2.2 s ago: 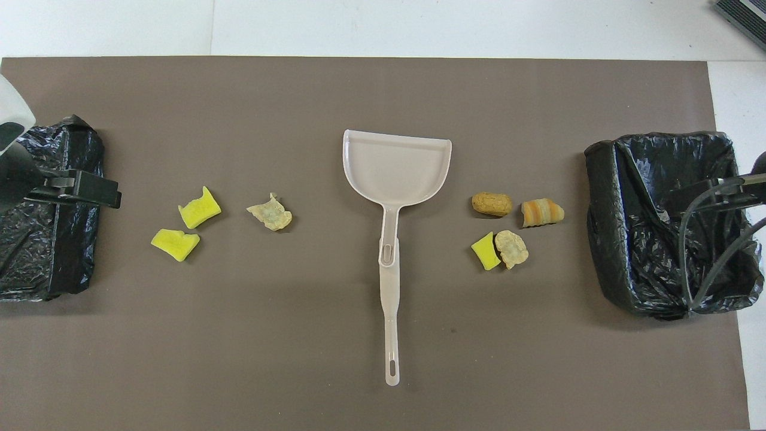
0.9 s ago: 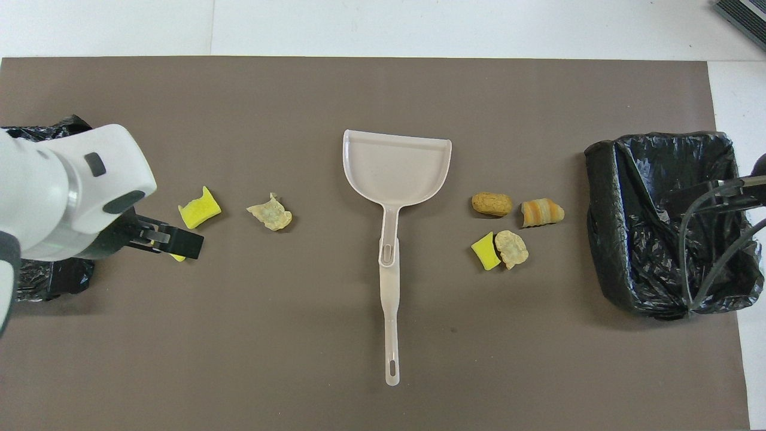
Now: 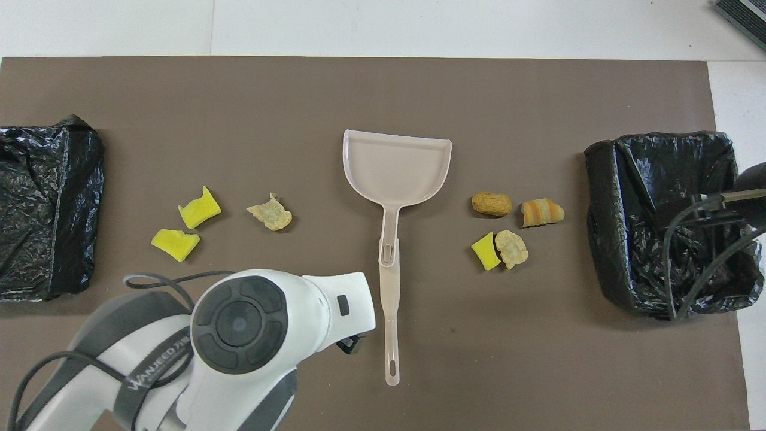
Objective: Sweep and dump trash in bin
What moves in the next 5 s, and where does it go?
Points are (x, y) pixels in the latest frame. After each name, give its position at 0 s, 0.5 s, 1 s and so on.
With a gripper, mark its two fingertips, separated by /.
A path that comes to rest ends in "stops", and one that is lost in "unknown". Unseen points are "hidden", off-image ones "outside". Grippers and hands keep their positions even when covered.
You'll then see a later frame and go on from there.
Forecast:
beige dustpan: (396, 177) (396, 177) (396, 177) (396, 177) (396, 177) (396, 177) (399, 175) (402, 161) (402, 148) (393, 182) (387, 219)
beige hand brush: (390, 311) (390, 311) (390, 311) (390, 311) (390, 311) (386, 312) (362, 310) (301, 279) (223, 238) (137, 226) (146, 233)
robot's left gripper: (346, 327)/(301, 297) (398, 354)/(354, 330) (409, 357)/(365, 339) (414, 352)/(376, 339) (405, 347)/(386, 340) (392, 347)/(380, 343) (360, 355)/(347, 351) (309, 327)/(296, 322) (211, 277)/(197, 272) (131, 262)/(116, 261) (142, 265)/(128, 265)
robot's right gripper: (721, 216)/(657, 221) (611, 207)/(550, 205) (489, 200)/(436, 189) (411, 212)/(364, 202) (404, 231)/(360, 221) (405, 241)/(370, 234) (397, 243)/(381, 240) (404, 228)/(388, 228) (461, 203)/(448, 212) (474, 195)/(470, 210) (463, 221)/(462, 237)

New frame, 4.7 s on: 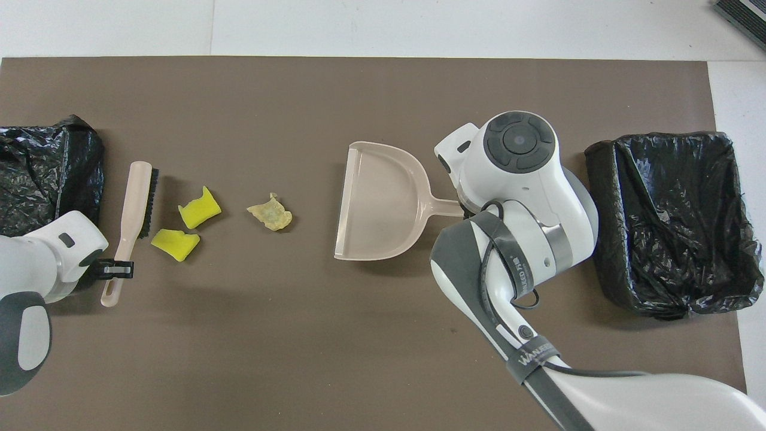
beige dustpan: (390, 204) (385, 226) (386, 228) (381, 229) stops
beige hand brush: (130, 231) (159, 234) (225, 238) (300, 256) (326, 275) (242, 273) (220, 277) (237, 286) (293, 277) (358, 293) (323, 278)
yellow sponge piece with pointed tip: (200, 210) (205, 208) (259, 197) (334, 221) (363, 235) (352, 231) (347, 228) (347, 228) (348, 226) (387, 211) (385, 208)
yellow sponge piece: (176, 244) (186, 246) (221, 255) (229, 257) (232, 257) (235, 261) (247, 262) (263, 262) (318, 249) (376, 246) (356, 239)
pale toy pastry piece: (272, 214) (272, 214) (282, 209) (345, 244) (372, 260) (371, 258) (369, 255) (368, 253) (369, 253) (392, 239) (390, 238)
robot's left gripper: (127, 265)/(113, 265) (157, 266)/(144, 265) (225, 269)/(213, 268) (292, 288)/(280, 284) (338, 317)/(326, 313) (230, 307)/(217, 306) (173, 323)/(159, 324) (227, 324)/(214, 326) (301, 309)/(289, 311) (365, 331)/(352, 330) (331, 313)/(318, 313)
robot's right gripper: (471, 203)/(469, 219) (465, 221)/(464, 237) (463, 225)/(461, 240) (451, 230)/(449, 246) stops

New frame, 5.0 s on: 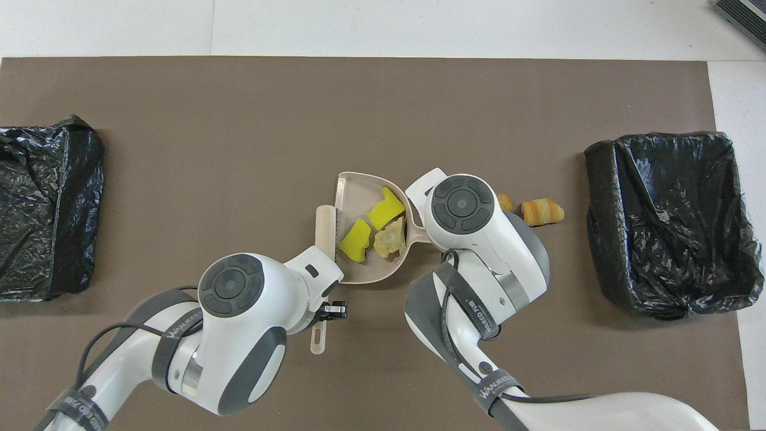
beige dustpan: (377, 229) (382, 218) (426, 199) (524, 184) (635, 201) (737, 220) (756, 220) (754, 220) (755, 217) (756, 215) (758, 222)
beige hand brush: (323, 278) (295, 280) (320, 318) (348, 353) (358, 366) stops
yellow sponge piece with pointed tip: (385, 208) (391, 197) (439, 178) (537, 164) (640, 180) (746, 194) (763, 199) (730, 199) (720, 201) (710, 203) (705, 204)
yellow sponge piece: (356, 239) (359, 228) (402, 208) (496, 195) (603, 213) (712, 232) (745, 234) (701, 248) (702, 244) stops
pale toy pastry piece: (390, 238) (395, 228) (440, 211) (537, 199) (646, 217) (753, 235) hidden (722, 243) (692, 245) (663, 248) (647, 249)
robot's left gripper: (332, 314)/(319, 314) (301, 315)/(288, 315) (319, 354)/(304, 355) (357, 399)/(343, 400) (367, 411)/(354, 412) (385, 407)/(338, 410) (331, 323)/(283, 326) (215, 238)/(164, 235) (118, 200)/(56, 198) (82, 201)/(14, 201) (89, 206)/(21, 205)
robot's right gripper: (452, 229)/(450, 244) (454, 223)/(452, 239) (508, 211)/(503, 227) (620, 197)/(615, 214) (742, 213)/(739, 231) outside outside outside outside outside outside

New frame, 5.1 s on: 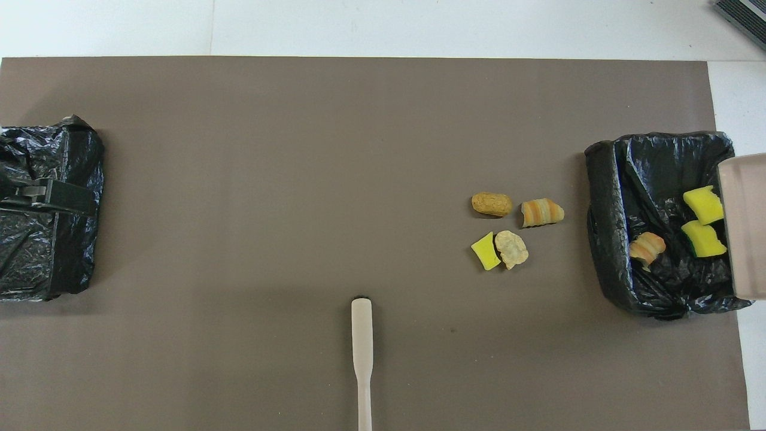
beige dustpan: (759, 225) (673, 195) (523, 169) (417, 149) (355, 178) stops
robot's left gripper: (89, 207)/(21, 206) (78, 218)/(8, 218) (67, 221)/outside stops
robot's right gripper: outside outside (589, 236)/(571, 246) (432, 218)/(415, 218) (365, 246)/(349, 246) (358, 245)/(342, 244) (373, 245)/(333, 244) (401, 278)/(350, 279) (381, 355)/(333, 359) (385, 388)/(339, 392) (389, 411)/(345, 418)

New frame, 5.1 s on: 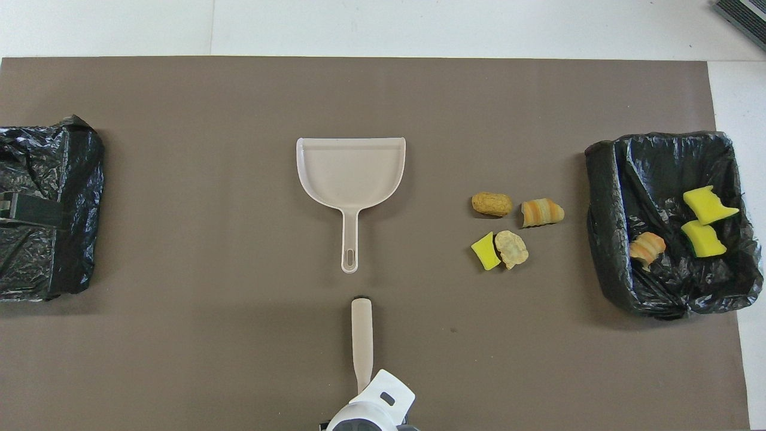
beige dustpan: (351, 181) (351, 181) (351, 181) (351, 181) (351, 181) (351, 181) (351, 176) (337, 169) (332, 189) (357, 234) (374, 241)
beige hand brush: (363, 369) (357, 368) (379, 344) (447, 301) (527, 263) (564, 255) (546, 258) (518, 264) (517, 274) (515, 303) (489, 307)
brown toy nugget: (492, 204) (492, 204) (492, 204) (492, 204) (492, 204) (492, 204) (484, 202) (468, 198) (462, 195) stops
striped toy croissant piece: (542, 212) (542, 212) (542, 212) (542, 212) (542, 212) (542, 212) (527, 217) (494, 224) (478, 226) stops
small yellow sponge wedge: (486, 251) (486, 251) (486, 251) (486, 251) (486, 251) (486, 251) (478, 252) (458, 257) (448, 262) (448, 262) (439, 263)
pale toy dumpling: (511, 249) (511, 249) (511, 249) (511, 249) (511, 249) (511, 249) (501, 250) (479, 254) (469, 257) (469, 257) (456, 256)
robot's left gripper: (62, 220)/outside (63, 220)/outside (127, 204)/(60, 197) (251, 198)/(199, 187) (347, 213)/(301, 206) (377, 244)/(336, 237) (357, 237)/(342, 234) (296, 210)/(284, 201) (257, 221)/(252, 206) (289, 246)/(288, 230) (310, 257)/(308, 241)
robot's right gripper: (387, 415)/(348, 421) (374, 415)/(357, 418) (385, 389)/(371, 390) (454, 346)/(439, 346) (548, 300)/(534, 302) (599, 292)/(585, 295) (562, 299)/(548, 301) (513, 309)/(499, 310) (551, 324)/(536, 326) (536, 348)/(523, 350) (502, 350)/(489, 350)

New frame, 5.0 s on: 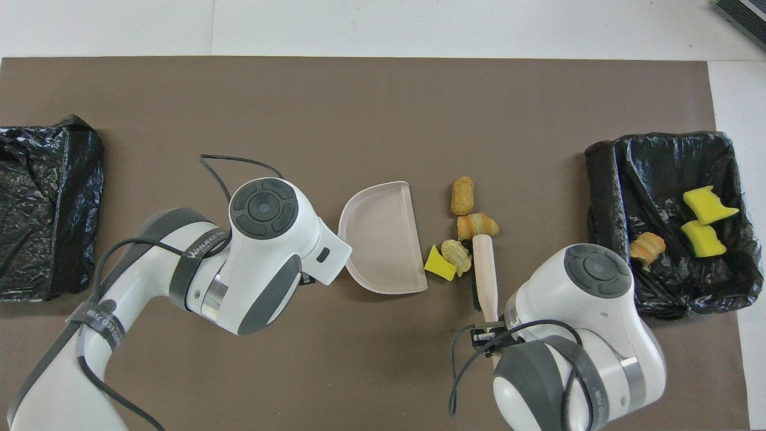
beige dustpan: (373, 241) (391, 240) (397, 228) (383, 223) (384, 223) (386, 227) (387, 225) (381, 220) (359, 208) (317, 188) (288, 176)
beige hand brush: (490, 306) (449, 314) (468, 295) (510, 234) (498, 229) (458, 246) (431, 253) (450, 249) (469, 271) (434, 303) (406, 316)
brown toy nugget: (462, 195) (462, 195) (462, 195) (462, 195) (457, 197) (432, 206) (409, 205) (397, 194) (372, 181) (332, 161) (303, 147)
striped toy croissant piece: (478, 226) (478, 226) (478, 226) (478, 226) (472, 229) (450, 235) (431, 227) (413, 220) (387, 208) (345, 190) (316, 180)
small yellow sponge wedge: (439, 263) (392, 265) (388, 253) (374, 248) (375, 249) (381, 253) (384, 251) (373, 244) (348, 231) (304, 213) (273, 202)
pale toy dumpling: (456, 256) (415, 255) (425, 237) (404, 235) (397, 238) (406, 240) (406, 239) (397, 237) (371, 227) (328, 209) (298, 199)
robot's left gripper: (310, 257)/(308, 241) (333, 263)/(329, 248) (337, 253)/(333, 237) (319, 246)/(315, 232) (318, 248)/(314, 233) (327, 255)/(323, 240) (334, 252)/(330, 237) (323, 242)/(320, 227) (295, 225)/(294, 210) (248, 193)/(247, 177) (165, 187)/(165, 171)
robot's right gripper: (502, 350)/(489, 350) (457, 357)/(443, 356) (473, 342)/(459, 343) (536, 271)/(522, 275) (525, 264)/(512, 268) (474, 285)/(462, 286) (428, 296)/(415, 296) (455, 301)/(440, 301) (500, 319)/(484, 319) (447, 361)/(432, 361) (406, 367)/(392, 366)

